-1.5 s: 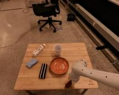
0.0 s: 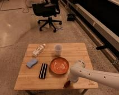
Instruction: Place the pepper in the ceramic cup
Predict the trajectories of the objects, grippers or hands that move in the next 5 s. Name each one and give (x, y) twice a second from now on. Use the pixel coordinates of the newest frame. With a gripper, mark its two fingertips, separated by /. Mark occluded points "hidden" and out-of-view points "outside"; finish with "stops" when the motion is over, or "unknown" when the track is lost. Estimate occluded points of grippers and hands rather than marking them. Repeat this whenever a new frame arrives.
dark red pepper: (67, 84) (67, 81) (67, 77) (67, 74) (66, 70) (66, 67) (66, 63) (65, 60) (65, 59) (64, 57) (63, 56)
robot's right gripper: (70, 84)/(67, 81) (70, 80)/(69, 79) (71, 73)/(70, 73) (72, 71)/(69, 68) (72, 68)/(67, 64) (70, 65)/(66, 61) (70, 62)/(66, 59) (68, 60)/(64, 57) (67, 58)/(62, 55) (66, 55)/(62, 52) (66, 54)/(62, 51)

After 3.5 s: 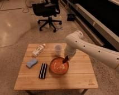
dark red pepper: (65, 60) (65, 59) (64, 57) (63, 56) (62, 55) (62, 54) (61, 53) (60, 52) (59, 50) (59, 49) (58, 48)
robot's right gripper: (68, 60)/(64, 57) (67, 58)/(62, 55) (66, 55)/(62, 52) (66, 54)/(62, 51) (63, 53)/(58, 51) (65, 53)/(61, 50) (62, 52)/(58, 50) (62, 51)/(58, 49) (62, 50)/(57, 48) (60, 50)/(56, 47) (60, 49)/(55, 47)

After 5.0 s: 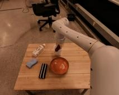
dark red pepper: (58, 48) (58, 48) (58, 48) (57, 47) (57, 47) (57, 47) (57, 47) (57, 46) (57, 46) stops
robot's right gripper: (60, 49)/(55, 47) (59, 48)/(55, 46) (59, 48)/(55, 46) (59, 47)/(55, 45) (59, 47)/(54, 45) (59, 47)/(55, 45) (59, 46)/(55, 45) (59, 47)/(55, 45) (58, 47)/(55, 45) (57, 46)/(56, 45) (57, 45)/(56, 45)

